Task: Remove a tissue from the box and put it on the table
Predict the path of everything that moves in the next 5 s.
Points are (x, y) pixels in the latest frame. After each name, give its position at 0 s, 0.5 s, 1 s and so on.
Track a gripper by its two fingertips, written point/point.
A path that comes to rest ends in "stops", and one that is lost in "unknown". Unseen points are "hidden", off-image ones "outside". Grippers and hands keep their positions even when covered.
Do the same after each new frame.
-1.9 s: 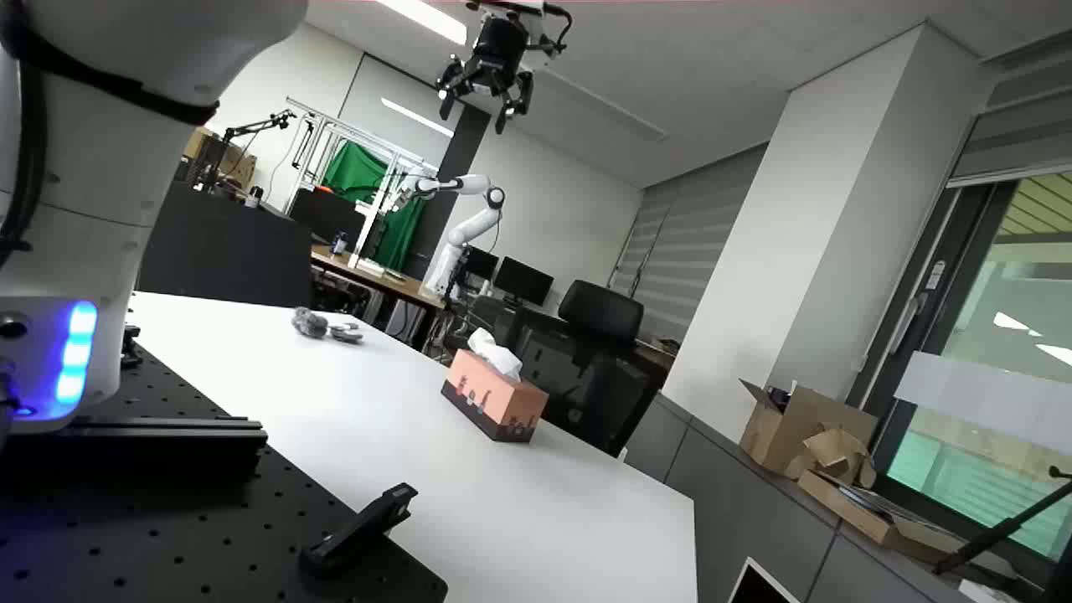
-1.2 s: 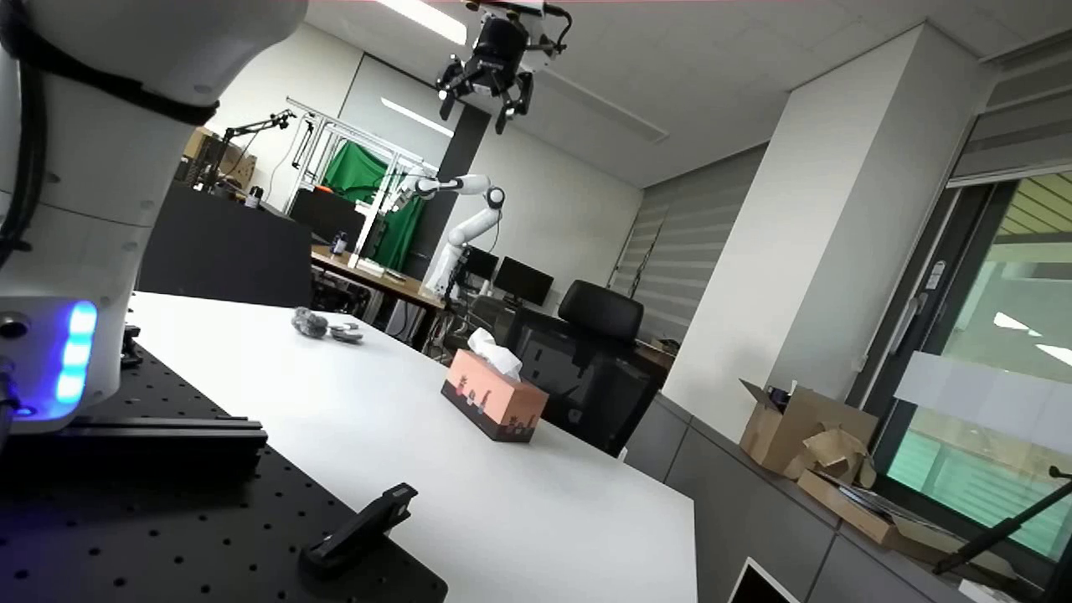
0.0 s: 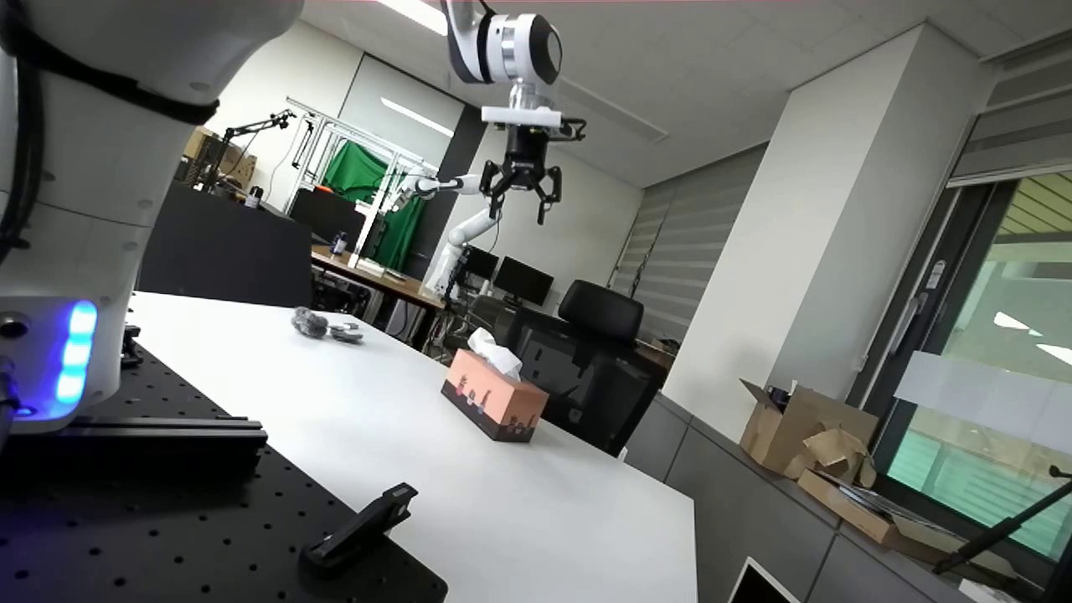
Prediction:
gripper: (538, 222)/(495, 217) (544, 259)/(502, 257) (545, 254)/(503, 252) (545, 254)/(503, 252) (543, 265)/(501, 264) (521, 314)/(482, 316) (507, 332)/(470, 339) (505, 331)/(470, 344) (508, 331)/(475, 347) (508, 335)/(476, 352) (517, 343)/(486, 360)

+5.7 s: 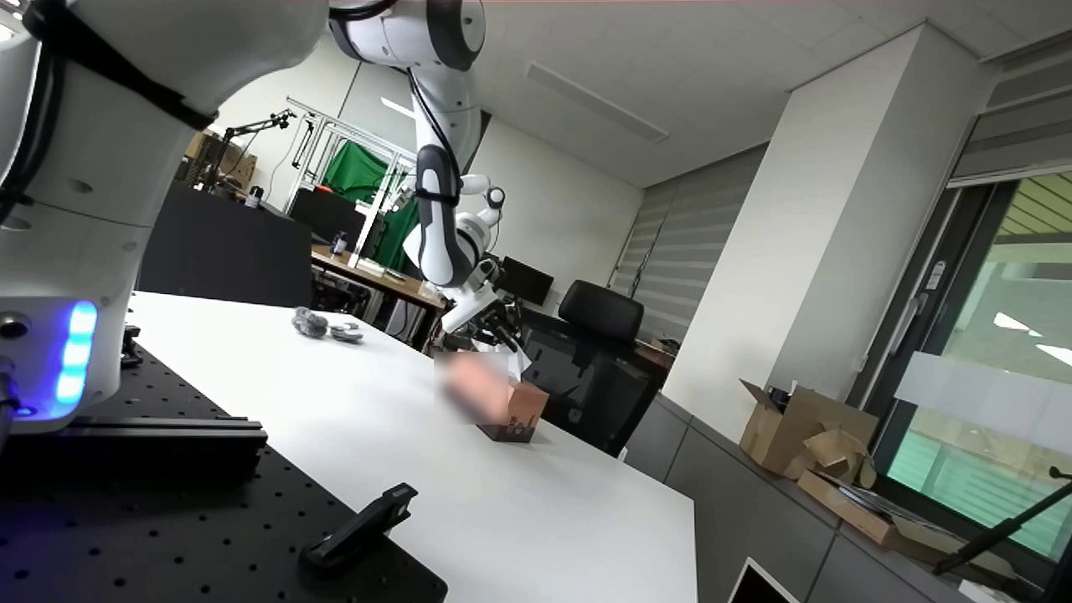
white tissue: (504, 358) (510, 354) (523, 343) (531, 320) (511, 303) (469, 271) (429, 259) (407, 271) (401, 284) (399, 296) (384, 324)
gripper: (522, 343)/(515, 348) (534, 342)/(534, 342) (551, 315)/(551, 316) (555, 282)/(555, 282) (525, 269)/(525, 269) (490, 243)/(489, 243) (451, 231)/(451, 231) (425, 247)/(425, 247) (424, 248)/(424, 247) (425, 256)/(425, 256) (403, 301)/(403, 301)

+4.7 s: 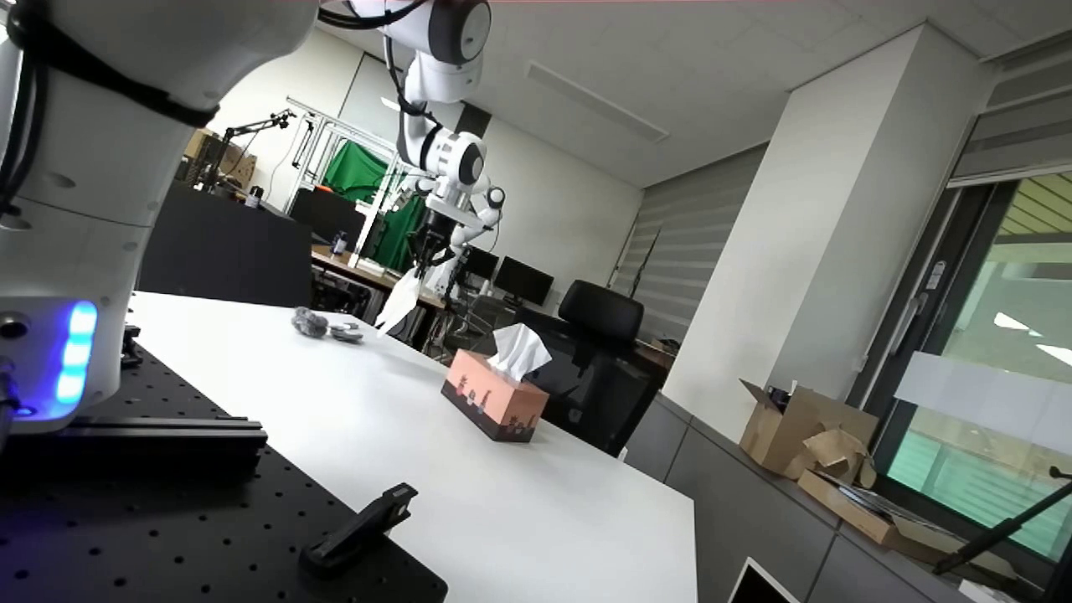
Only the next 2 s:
white tissue: (399, 301) (370, 344) (365, 356) (360, 366) (357, 375)
gripper: (418, 278)/(418, 278) (381, 320)/(381, 320) (340, 339)/(337, 338) (352, 313)/(326, 305) (361, 291)/(319, 269)

